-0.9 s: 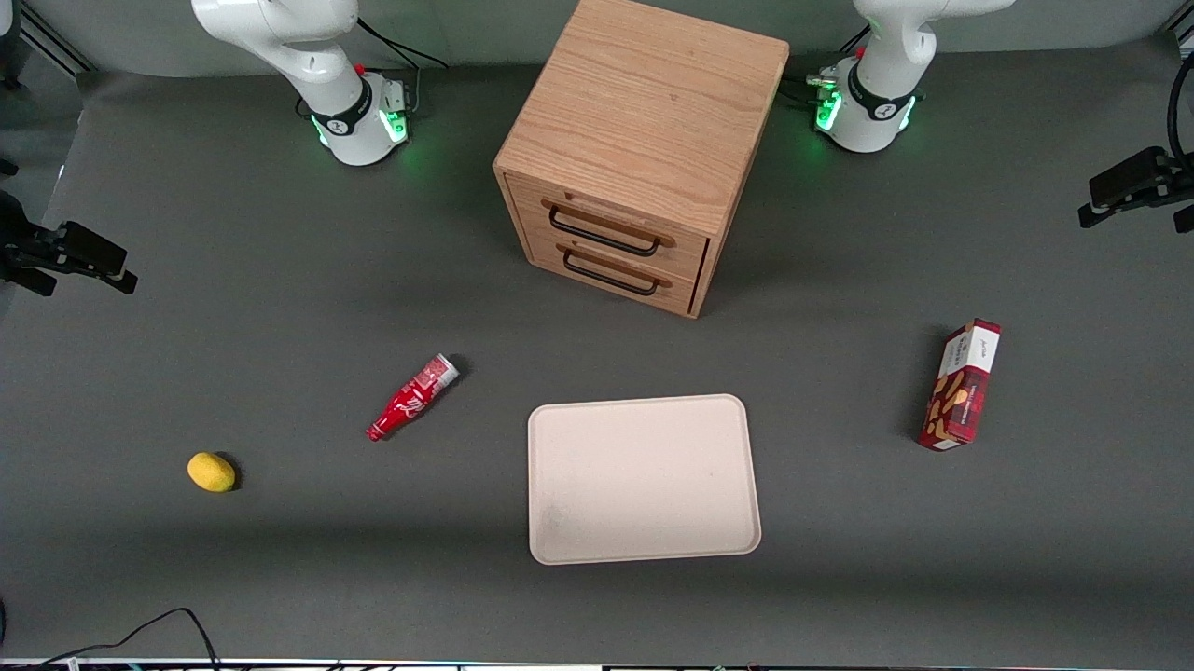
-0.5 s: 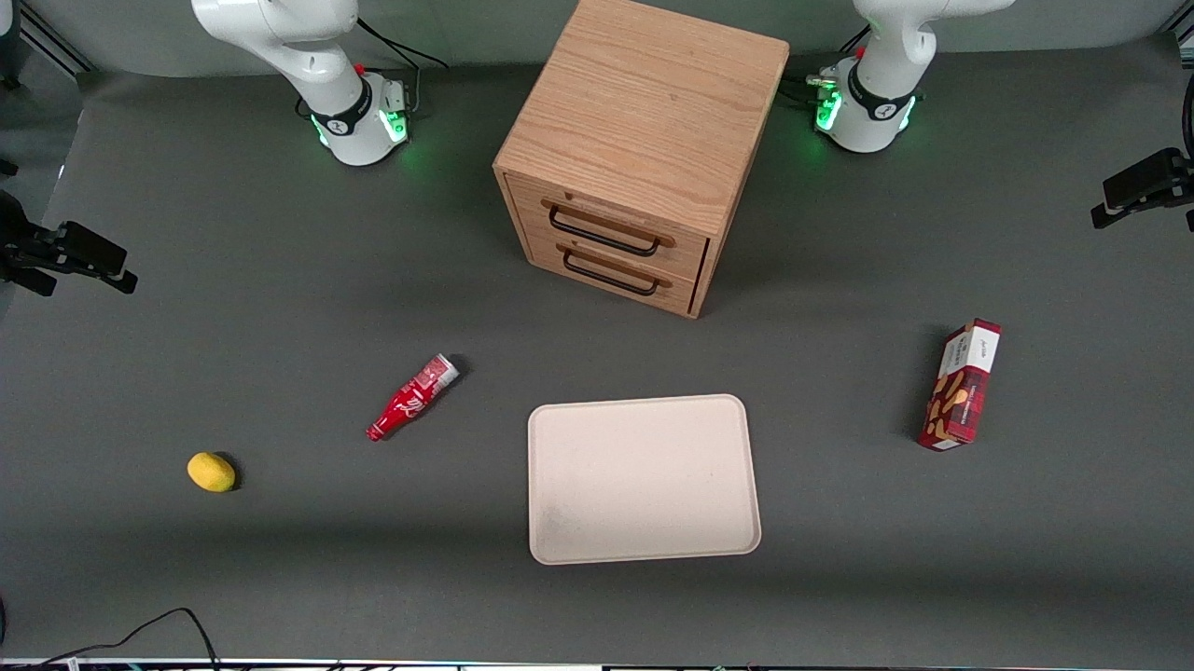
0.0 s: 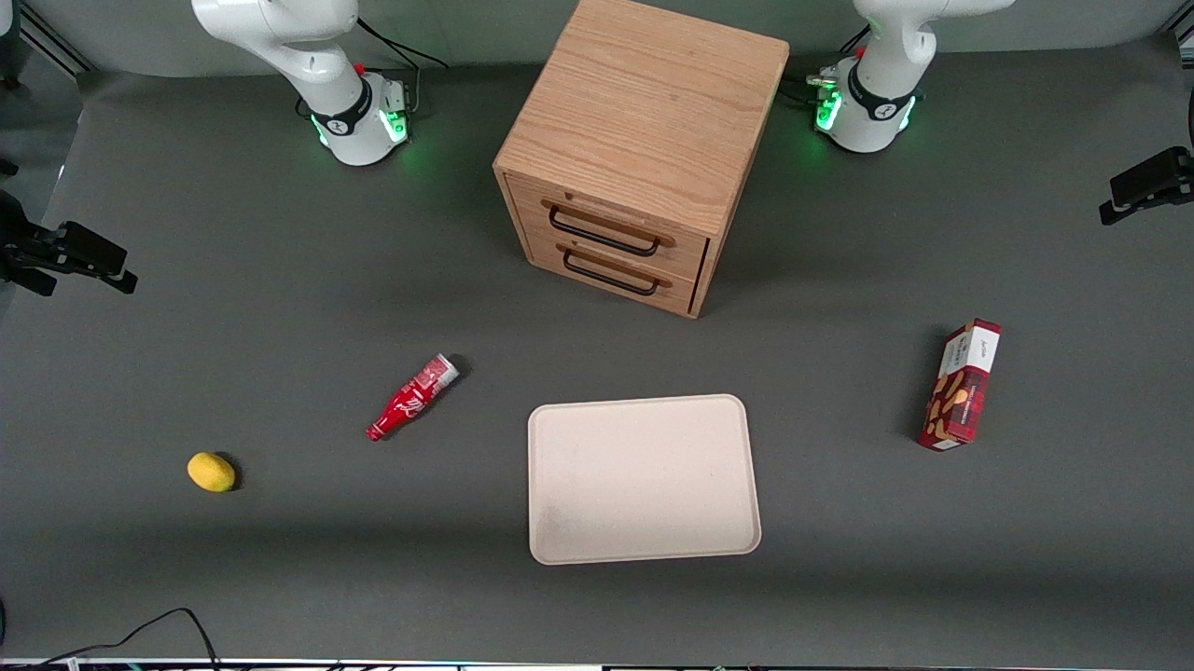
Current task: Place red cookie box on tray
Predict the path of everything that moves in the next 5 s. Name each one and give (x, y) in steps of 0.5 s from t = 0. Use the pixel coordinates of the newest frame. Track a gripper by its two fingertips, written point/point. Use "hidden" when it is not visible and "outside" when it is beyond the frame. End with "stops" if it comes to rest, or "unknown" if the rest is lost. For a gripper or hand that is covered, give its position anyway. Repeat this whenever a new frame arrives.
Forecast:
red cookie box: (959, 384) (959, 384) (959, 384) (959, 384) (959, 384) (959, 384) (959, 384) (959, 384) (1006, 380) (1053, 330) (940, 335)
gripper: (1104, 218)/outside (1105, 213)/outside (1162, 201)/outside (1091, 293)/(1171, 319) (993, 341)/(1049, 367) (959, 364)/(1010, 389) (942, 374)/(989, 397) (949, 383)/(966, 391) (977, 384)/(991, 391) (1067, 336)/(1087, 342) (915, 314)/(936, 316)

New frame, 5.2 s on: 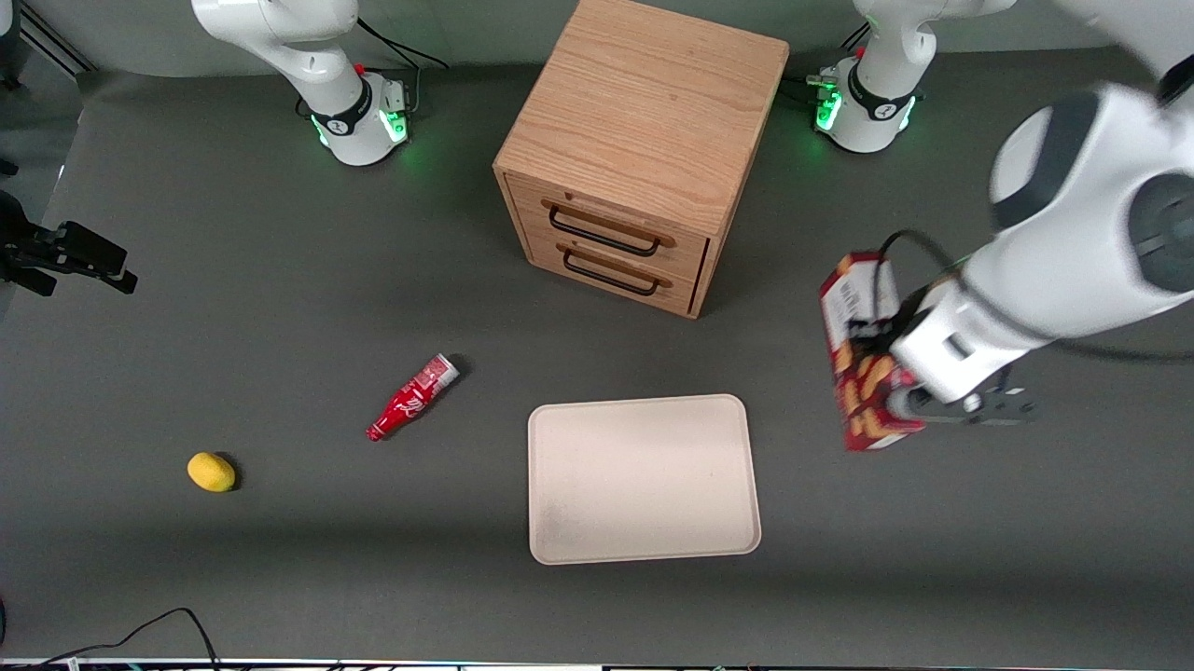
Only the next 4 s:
red cookie box: (873, 350) (821, 391) (768, 432) (737, 457) stops
gripper: (852, 356)/(872, 357) (776, 429)/(792, 428) (738, 452)/(753, 451) (727, 458)/(742, 457) (722, 461)/(751, 459) (719, 459)/(773, 454) (799, 393)/(869, 387) (1001, 250)/(1089, 246) (1055, 187)/(1139, 190)

